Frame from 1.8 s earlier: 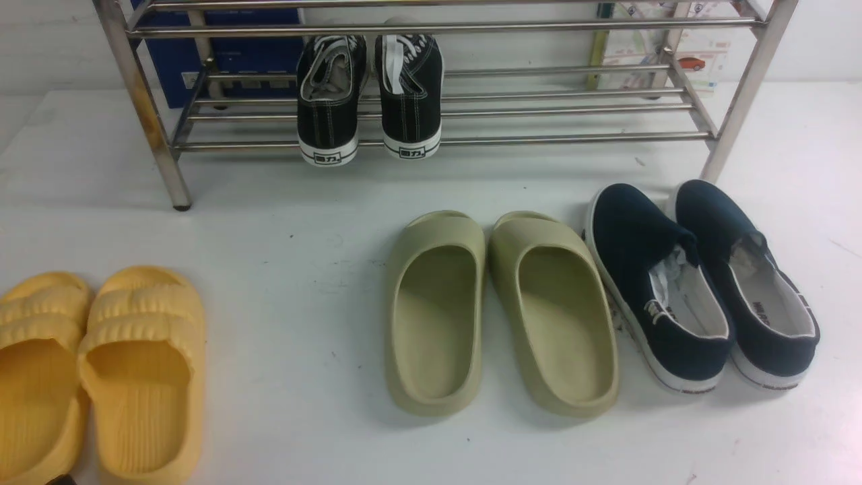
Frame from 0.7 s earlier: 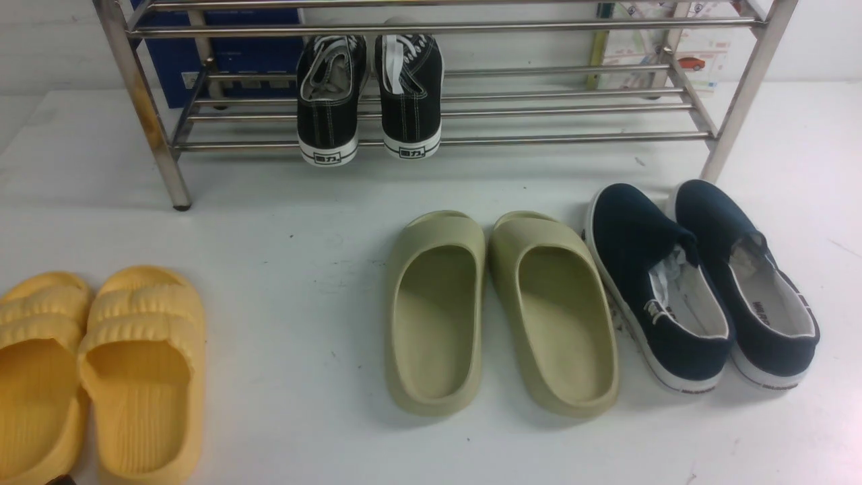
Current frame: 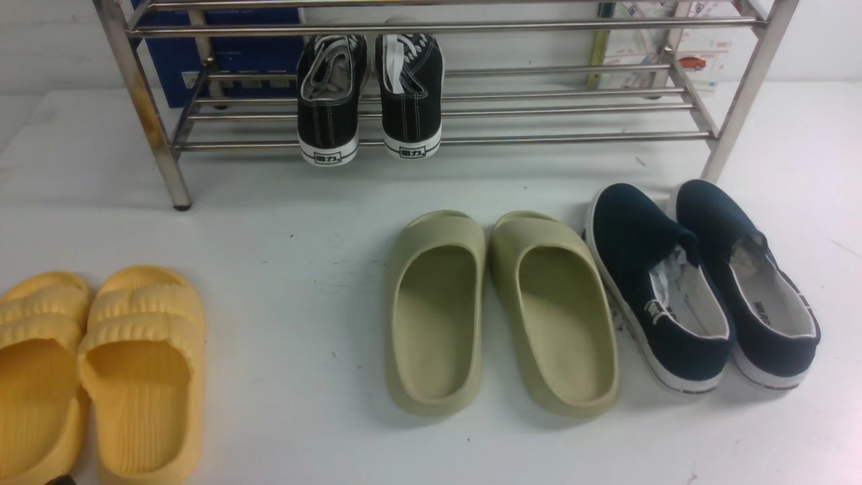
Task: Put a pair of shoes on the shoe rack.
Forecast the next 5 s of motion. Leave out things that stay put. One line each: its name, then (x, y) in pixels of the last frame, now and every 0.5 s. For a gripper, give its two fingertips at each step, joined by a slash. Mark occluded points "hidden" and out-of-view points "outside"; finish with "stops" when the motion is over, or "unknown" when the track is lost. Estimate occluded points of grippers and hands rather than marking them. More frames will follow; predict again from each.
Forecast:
navy slip-on shoe: (657, 287) (657, 287) (661, 282) (667, 273) (674, 264) (634, 213) (584, 152) (544, 110) (526, 100) stops
robot's right gripper: outside outside (731, 355)/(749, 346) (652, 362)/(680, 345) (669, 317)/(675, 314) (645, 218)/(650, 215) (579, 163)/(584, 159) (532, 131)/(537, 128) (518, 126)/(522, 123) (519, 116)/(524, 113) (515, 98)/(539, 82)

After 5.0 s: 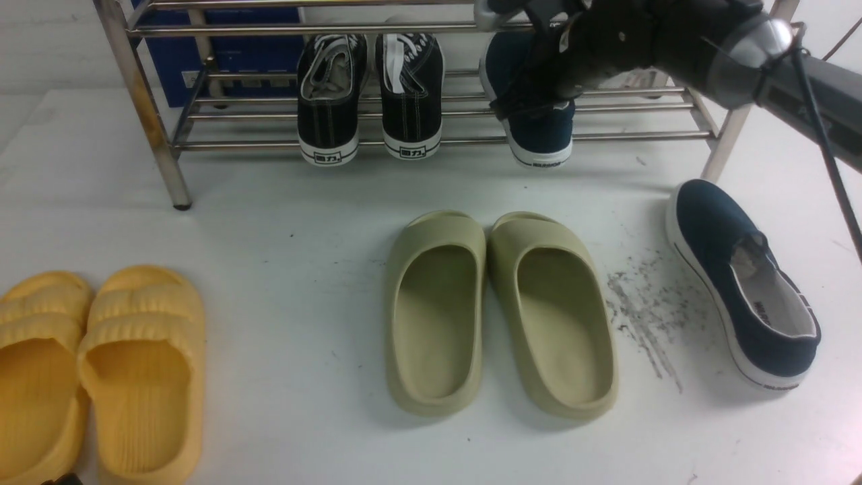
navy slip-on shoe: (743, 283) (743, 283) (743, 283) (745, 285) (752, 296) (716, 227) (657, 125) (627, 105) (614, 100) (612, 91) (613, 84)
robot's right gripper: (515, 98)/(539, 82) (562, 113)/(584, 100) (807, 224)/(814, 223) (735, 306)/(790, 305) (735, 349)/(746, 348) (697, 287)/(701, 286) (640, 181)/(644, 180) (606, 145)/(610, 144) (590, 141)/(593, 140) (592, 120)/(596, 119) (591, 115)/(595, 114)

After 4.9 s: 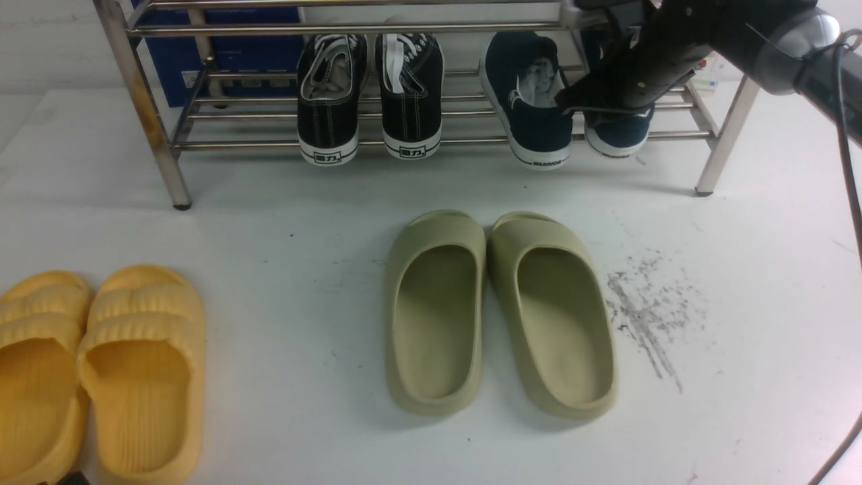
robot's right gripper: (591, 115)/(595, 114) (591, 122)/(596, 121) (584, 116)/(601, 112) (587, 107)/(606, 101) (625, 84)/(648, 78) (656, 190)/(658, 189) (625, 171)/(628, 171) (650, 174)/(654, 173) (804, 161)/(811, 160) outside outside

